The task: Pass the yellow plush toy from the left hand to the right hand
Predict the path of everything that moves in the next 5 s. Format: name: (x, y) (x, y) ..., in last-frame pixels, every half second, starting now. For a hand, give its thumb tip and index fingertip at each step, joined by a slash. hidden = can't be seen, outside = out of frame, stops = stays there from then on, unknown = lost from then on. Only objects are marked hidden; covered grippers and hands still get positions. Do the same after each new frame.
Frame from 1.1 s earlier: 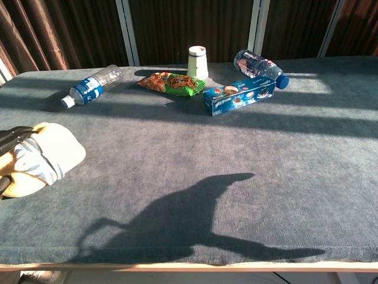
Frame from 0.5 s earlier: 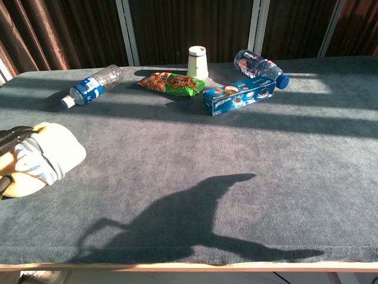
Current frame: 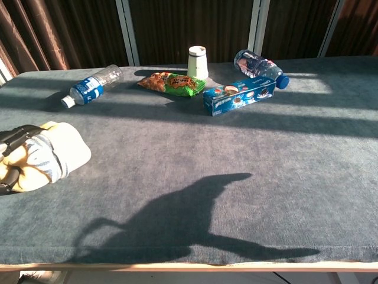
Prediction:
yellow plush toy with striped scarf: (43, 157) (99, 145) (169, 135) (208, 143) (228, 161) (213, 162) (208, 173) (215, 178) (208, 175) (201, 176) (244, 127)
left robot hand: (17, 169)/(47, 130) (90, 148)/(105, 126) (169, 127)/(169, 114) (216, 134)/(215, 122) (234, 157)/(241, 123) (188, 158)/(209, 88) (74, 153)/(95, 79) outside outside outside outside
right robot hand: outside outside outside outside outside outside outside (330, 204)/(299, 127) (270, 195)/(226, 128) (223, 196)/(182, 150) (258, 148)/(222, 105)

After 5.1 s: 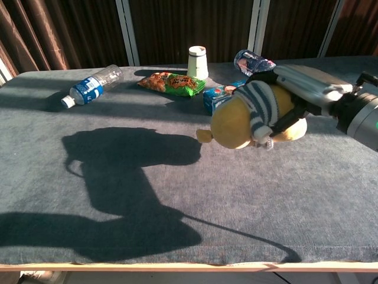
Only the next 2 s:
yellow plush toy with striped scarf: (255, 115) (338, 110) (351, 124) stops
right robot hand: (269, 136)/(234, 93) (347, 125)/(321, 89) (360, 141)/(335, 81) outside outside

